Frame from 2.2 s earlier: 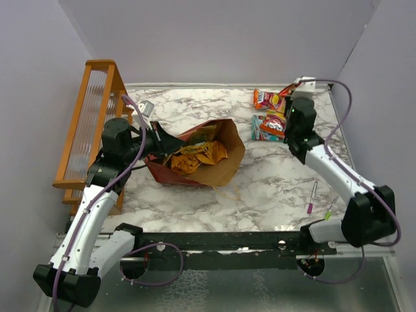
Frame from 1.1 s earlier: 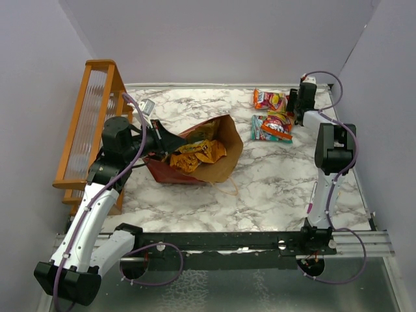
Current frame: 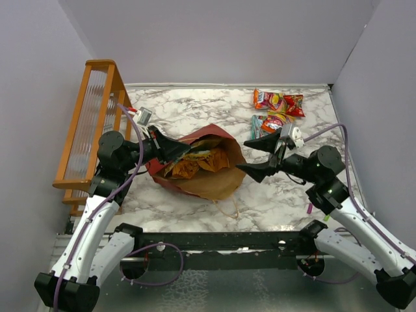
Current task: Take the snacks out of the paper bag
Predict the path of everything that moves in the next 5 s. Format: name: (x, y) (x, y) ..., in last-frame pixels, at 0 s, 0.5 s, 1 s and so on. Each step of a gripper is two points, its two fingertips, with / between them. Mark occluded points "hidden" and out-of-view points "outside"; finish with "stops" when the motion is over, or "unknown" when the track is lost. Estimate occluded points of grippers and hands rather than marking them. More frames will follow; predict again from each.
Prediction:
yellow M&M's packet: (197, 155) (197, 155) (196, 157) hidden hidden (213, 158) (255, 110) (272, 109) (292, 125) (304, 132) (307, 132)
gold and teal chip bag: (193, 152) (192, 152) (190, 154) (190, 154) (190, 154) (193, 150) (194, 147) (193, 145) stops
robot's right gripper: (236, 161)/(243, 142) (206, 184)/(208, 164) (205, 168)/(206, 151) (199, 159)/(199, 148) (202, 155)/(202, 152) (218, 171)/(218, 165) (256, 109)/(260, 107) (303, 99)/(307, 99) (300, 134)/(304, 134) (292, 127)/(311, 128) (304, 99)/(329, 101)

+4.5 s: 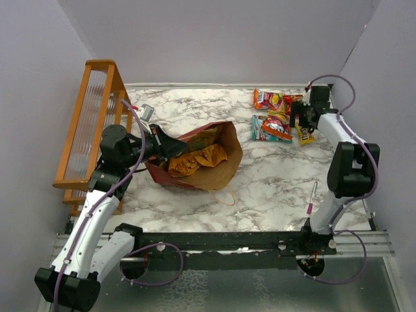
red and brown paper bag: (197, 158) (197, 158) (197, 162) (195, 166) (194, 166) (194, 166) (191, 166) (189, 166) (185, 169) (188, 169) (191, 171)
gold and teal chip bag: (194, 143) (194, 143) (192, 149) (189, 154) (186, 156) (184, 157) (184, 157) (182, 157) (177, 158) (175, 160) (181, 165)
orange chip bag: (197, 159) (197, 159) (197, 162) (196, 166) (193, 167) (192, 168) hidden hidden (189, 171) (187, 175) (188, 179)
robot's left gripper: (189, 144)/(189, 144) (189, 143)/(189, 143) (189, 143)/(189, 143) (189, 141)/(189, 141) (189, 141)/(189, 141) (189, 142)/(189, 142) (189, 144)/(189, 144) (185, 142)/(185, 142) (175, 140)/(175, 140) stops
robot's right gripper: (292, 124)/(312, 125) (303, 100)/(327, 102) (232, 147)/(239, 124) (204, 191)/(203, 162) (198, 169)/(194, 147) (191, 161)/(188, 150) (184, 160)/(181, 151) (181, 153)/(180, 152) (177, 147)/(176, 146) (182, 148)/(182, 148) (188, 157)/(188, 157)

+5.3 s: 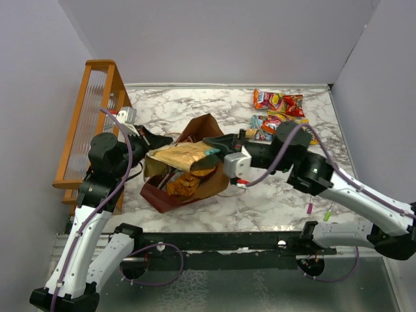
red and brown paper bag: (187, 166) (188, 165) (188, 170) (184, 168) (184, 169) (189, 172) (192, 174) (193, 182) (188, 173) (196, 140) (194, 157)
gold and teal chip bag: (188, 156) (227, 68) (264, 107) (264, 158) (271, 171) (275, 172) (276, 172) stops
orange chip bag: (189, 179) (191, 174) (193, 173) (188, 169) (187, 169) (193, 169) (197, 169) (198, 179) (196, 175) (200, 147) (194, 159)
large red chip bag: (174, 166) (176, 161) (173, 163) (169, 162) (170, 163) hidden hidden (182, 169) (179, 162) (193, 132) hidden
robot's left gripper: (172, 138)/(172, 138) (169, 135)/(169, 135) (159, 121)/(159, 121) (158, 122)/(158, 122) (162, 127)/(162, 127) (185, 136)/(185, 136) (194, 153)/(194, 153) (191, 146)/(191, 146) (183, 117)/(183, 117) (194, 93)/(194, 93) (196, 138)/(196, 138)
robot's right gripper: (202, 142)/(202, 141) (250, 71)/(251, 71) (267, 121)/(268, 121) (265, 154)/(266, 154) (284, 168)/(288, 169) (289, 140)/(309, 151) (236, 149)/(253, 145) (220, 160)/(233, 146) (199, 189)/(213, 175) (190, 176)/(208, 165) (207, 189)/(219, 167)

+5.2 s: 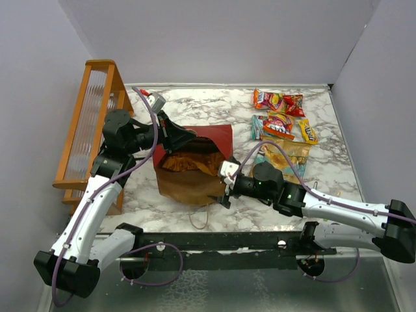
red and brown paper bag: (193, 163) (190, 167) (190, 167) (189, 167) (188, 166) (187, 163) (185, 159) (184, 160) (182, 162) (179, 164) (178, 165)
gold and teal chip bag: (279, 171) (279, 171) (278, 172) (278, 172) (278, 172) (277, 172) (276, 172) (276, 172) (277, 175) (278, 179) (278, 179)
orange chip bag: (192, 162) (191, 166) (190, 165) (189, 165) (188, 171) (192, 169) (219, 130) (258, 109) (265, 158) (276, 168) (276, 168)
robot's left gripper: (196, 134)/(196, 134) (196, 131)/(196, 131) (196, 131)/(196, 131) (190, 129)/(190, 129) (186, 126)/(186, 126) (182, 126)/(182, 126) (173, 126)/(173, 126) (167, 126)/(167, 126) stops
robot's right gripper: (208, 195)/(215, 169) (195, 200)/(193, 174) (190, 174)/(191, 157) (188, 167)/(188, 165) (185, 168)/(185, 167) (195, 174)/(195, 173) (231, 101)/(231, 100) (269, 99)/(270, 99) (283, 141)/(284, 142) (296, 165)/(298, 167) (285, 125)/(297, 132)

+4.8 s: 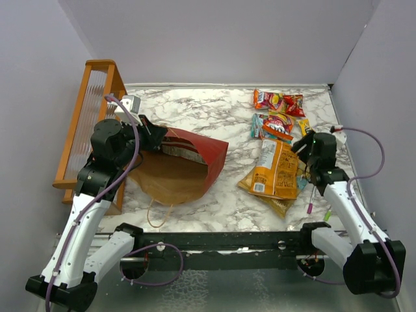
red and brown paper bag: (178, 164) (176, 167) (175, 170) (175, 175) (176, 183) stops
robot's left gripper: (167, 128)/(167, 128) (168, 127)/(168, 127) (169, 126)/(169, 126) (170, 127)/(170, 127) (179, 148)/(179, 148) (180, 162)/(180, 162) (181, 160)/(181, 160) (181, 162)/(181, 162) (179, 162)/(179, 162) (179, 160)/(179, 160) (178, 159)/(178, 159)
robot's right gripper: (296, 144)/(308, 154) (243, 138)/(251, 138) (188, 178)/(192, 157) (167, 182)/(170, 161) (176, 175)/(179, 155) (188, 183)/(191, 163) (174, 175)/(176, 157) (172, 170)/(172, 151) (173, 182)/(173, 167) (174, 193)/(174, 171) (163, 170)/(165, 152)

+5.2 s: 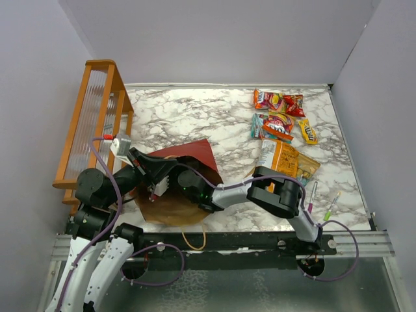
red and brown paper bag: (177, 184) (180, 184) (182, 185) (182, 184) (177, 178) (172, 181) (171, 182) (168, 177) (171, 176) (181, 171) (205, 155)
large red chip bag: hidden hidden (173, 170) (173, 170) hidden hidden (165, 177) (171, 176) (206, 155) (268, 143) (280, 153)
robot's left gripper: (177, 159)/(177, 159) (176, 159)/(176, 159) (174, 155)/(174, 155) (173, 153)/(173, 153) (173, 155)/(173, 155) (172, 155)/(172, 155) (164, 149)/(164, 149) (161, 146)/(161, 146) (160, 147)/(160, 147) (174, 126)/(174, 126) (176, 126)/(176, 126)
robot's right gripper: (167, 167)/(167, 151) (167, 172)/(167, 165) (164, 172)/(164, 171) (167, 177)/(168, 160) (163, 159)/(164, 145) (161, 153)/(161, 151) (164, 164)/(165, 164) (177, 159)/(178, 158) (223, 125)/(224, 124) (293, 121)/(294, 121) (294, 139)/(294, 138)

